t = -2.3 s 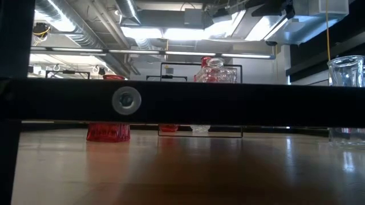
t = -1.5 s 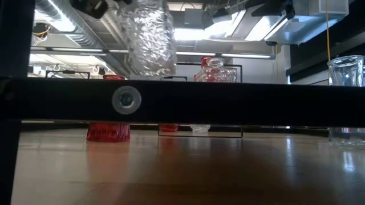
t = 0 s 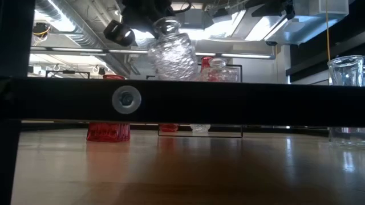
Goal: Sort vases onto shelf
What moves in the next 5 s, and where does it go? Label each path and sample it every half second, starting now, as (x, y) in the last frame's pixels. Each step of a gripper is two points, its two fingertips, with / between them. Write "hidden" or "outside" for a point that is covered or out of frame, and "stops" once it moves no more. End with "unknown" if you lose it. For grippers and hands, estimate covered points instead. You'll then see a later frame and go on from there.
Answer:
large clear cut-glass vase: (173, 59) (174, 58) (170, 66) (171, 70) (175, 70) (175, 70) (175, 70) (176, 70) stops
robot's left gripper: (161, 38)/(164, 35) (163, 37)/(166, 34) (159, 47)/(166, 40) (167, 50)/(178, 38) (167, 44)/(178, 33) (128, 33)/(140, 21) (139, 57)/(151, 47) (143, 63)/(155, 54) (148, 65)/(159, 57) (135, 54)/(145, 47) (131, 50)/(137, 45)
robot's right gripper: (246, 7)/(252, 15) (247, 9)/(252, 17) (247, 10)/(253, 18) (247, 11)/(253, 19) (247, 10)/(252, 18) (246, 9)/(251, 17) (245, 10)/(250, 19) (245, 10)/(250, 19) (245, 10)/(250, 18) (245, 9)/(249, 18) (220, 5)/(224, 16)

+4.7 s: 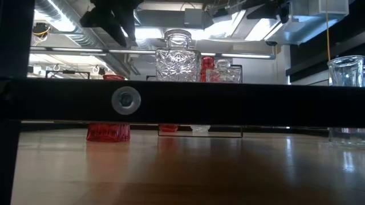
small clear square vase: (224, 87) (224, 87) (224, 87) (224, 87) (224, 87) (224, 87) (224, 87) (224, 87) (224, 87) (220, 87) (216, 87)
clear smooth carafe vase: (363, 102) (363, 102) (363, 102) (362, 102) (361, 102) (355, 99) (308, 82) (263, 60) (262, 55) (258, 61) (254, 68)
robot's left gripper: (126, 48)/(134, 43) (142, 52)/(146, 47) (137, 65)/(140, 60) (134, 76)/(137, 69) (134, 74)/(137, 67) (134, 74)/(136, 68) (135, 75)/(136, 69) (131, 77)/(133, 70) (131, 76)/(133, 70) (126, 77)/(127, 70) (124, 77)/(126, 71)
robot's right gripper: (243, 9)/(247, 18) (215, 21)/(220, 32) (288, 41)/(295, 45) (347, 46)/(356, 50) outside outside (315, 62)/(316, 62) (269, 36)/(269, 36) (272, 30)/(272, 30) (260, 40)/(260, 40) (256, 50)/(256, 50)

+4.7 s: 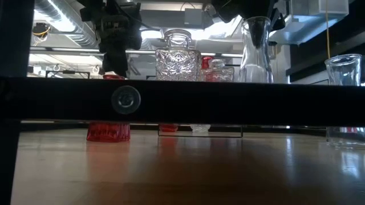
robot's left gripper: (125, 77)/(126, 71) (124, 77)/(126, 71) (125, 77)/(126, 71) (122, 60)/(124, 56) (103, 69)/(106, 66) (94, 90)/(99, 87) (91, 90)/(99, 87) (92, 90)/(102, 89) (92, 93)/(103, 92) (105, 96)/(115, 95) (104, 100)/(115, 99)
robot's right gripper: (259, 45)/(259, 45) (255, 50)/(256, 52) (254, 46)/(259, 52) (245, 9)/(250, 16) outside/(238, 2) (239, 1)/(243, 6) (238, 6)/(242, 11) stops

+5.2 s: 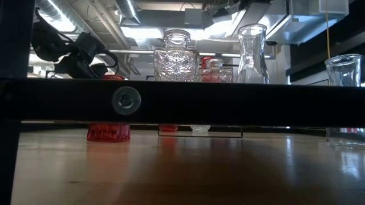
pink conical glass vase: hidden hidden hidden hidden (116, 16) hidden (164, 6) (183, 20) (206, 39) (217, 50) (209, 49)
robot's left gripper: (105, 101)/(116, 100) (109, 105)/(117, 104) (114, 104)/(121, 103) (129, 73)/(133, 70) (122, 10)/outside outside outside outside (234, 18)/(240, 5) (235, 18)/(242, 0) outside
robot's right gripper: (237, 4)/(241, 9) (237, 3)/(241, 9) (238, 3)/(242, 9) (240, 6)/(243, 11) (239, 7)/(242, 12) (240, 7)/(242, 12) (244, 2)/(245, 8) (245, 1)/(246, 7) stops

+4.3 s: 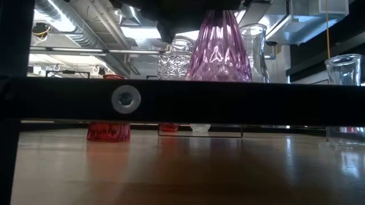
pink conical glass vase: (220, 50) (212, 50) (205, 49) (203, 49) (209, 50) (214, 50) (218, 51) stops
robot's left gripper: (234, 20)/(241, 4) (238, 9)/outside outside outside (141, 14)/(141, 10) (155, 73)/(155, 73) (187, 59)/(187, 59) (129, 46)/(129, 46) (113, 67)/(113, 67) (114, 63)/(115, 56) (112, 84)/(112, 76)
robot's right gripper: outside/(247, 6) outside/(247, 6) outside/(247, 6) outside/(247, 6) (245, 1)/(246, 7) (245, 2)/(246, 8) (245, 1)/(246, 7) outside (269, 21)/(271, 27) (259, 21)/(262, 27) (253, 19)/(257, 25)

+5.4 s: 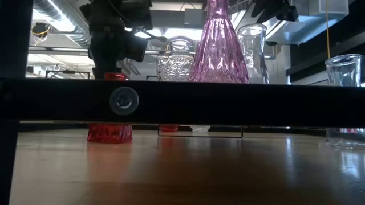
red ribbed glass vase: (112, 109) (112, 109) (114, 109) (121, 101) (130, 93) (144, 90) (159, 87) (170, 85) (174, 85) stops
robot's left gripper: (109, 95)/(109, 88) (112, 77)/(113, 64) (116, 89)/(118, 80) (116, 85)/(116, 84) (134, 64)/(134, 63) (147, 60)/(147, 60) (159, 63)/(159, 63) (165, 69)/(166, 67) (172, 65)/(174, 63) (172, 64)/(174, 61) (171, 68)/(177, 60)

